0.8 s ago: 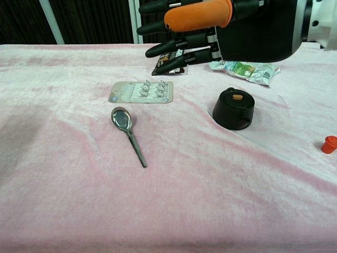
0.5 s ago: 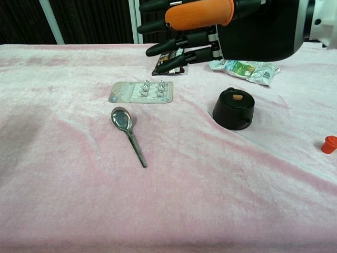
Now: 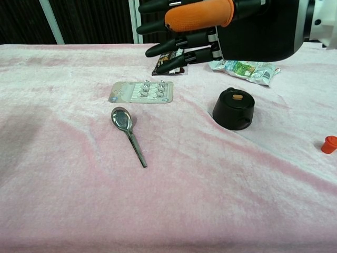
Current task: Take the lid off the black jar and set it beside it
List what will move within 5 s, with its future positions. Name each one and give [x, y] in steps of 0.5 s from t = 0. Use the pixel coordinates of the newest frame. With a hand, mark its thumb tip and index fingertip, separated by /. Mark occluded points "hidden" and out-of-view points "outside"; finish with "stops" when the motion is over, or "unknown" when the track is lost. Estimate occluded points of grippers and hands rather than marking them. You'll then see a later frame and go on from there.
black round lid with wooden knob: [236, 100] [236, 100] [236, 100] [236, 100] [236, 100] [236, 100] [236, 100] [235, 99] [233, 98] [239, 82] [273, 100]
robot hand with orange thumb: [166, 20]/[139, 9] [193, 52]/[163, 22] [226, 67]/[209, 44] [252, 79]/[244, 65] [247, 87]/[241, 78] [241, 98]/[240, 91] [239, 99]/[240, 94] [238, 98]/[239, 94] [235, 96]/[236, 93] [241, 77]/[243, 74] [276, 96]/[276, 92]

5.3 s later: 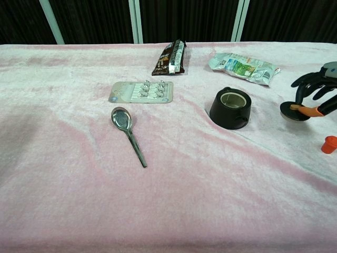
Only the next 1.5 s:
black round lid with wooden knob: [295, 112] [288, 128] [289, 130] [290, 130]
robot hand with orange thumb: [299, 109]/[298, 104] [291, 124]/[291, 120] [293, 107]/[288, 66] outside

